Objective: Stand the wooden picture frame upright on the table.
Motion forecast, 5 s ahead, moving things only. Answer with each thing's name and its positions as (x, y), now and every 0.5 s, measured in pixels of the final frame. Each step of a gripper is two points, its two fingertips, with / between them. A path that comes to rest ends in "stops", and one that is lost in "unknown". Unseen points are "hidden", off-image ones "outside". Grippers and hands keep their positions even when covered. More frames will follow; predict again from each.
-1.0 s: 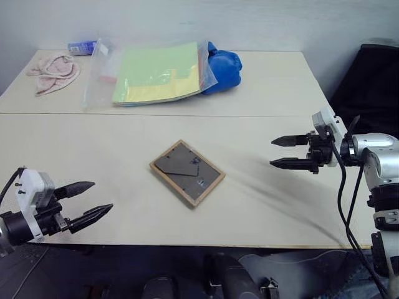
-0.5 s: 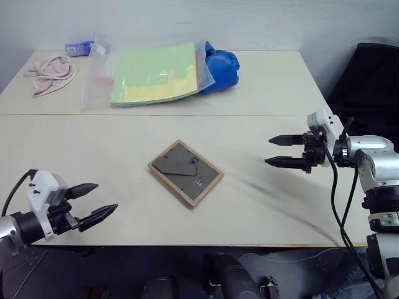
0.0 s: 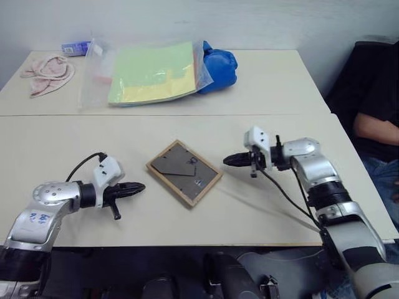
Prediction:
wooden picture frame: (186, 173) (190, 169) (190, 169) (192, 168) (192, 165) (195, 160) (199, 155) (198, 151) (195, 149) (189, 151) (183, 135)
left gripper: (145, 186)/(145, 188) (164, 167)/(165, 169) (156, 186)/(161, 184) (186, 184)/(190, 181) (188, 184)/(191, 183) (190, 182)/(193, 180) (191, 180)/(195, 177) (191, 178)/(195, 175) (188, 174)/(192, 172) (160, 169)/(165, 163) (130, 157)/(142, 180)
right gripper: (223, 160)/(223, 162) (219, 176)/(219, 178) (221, 176)/(222, 178) (215, 182)/(216, 184) (215, 186)/(216, 188) (210, 170)/(207, 184) (205, 154)/(199, 180) (204, 147)/(204, 172) (203, 139)/(204, 153) (200, 138)/(203, 142) (196, 143)/(191, 153)

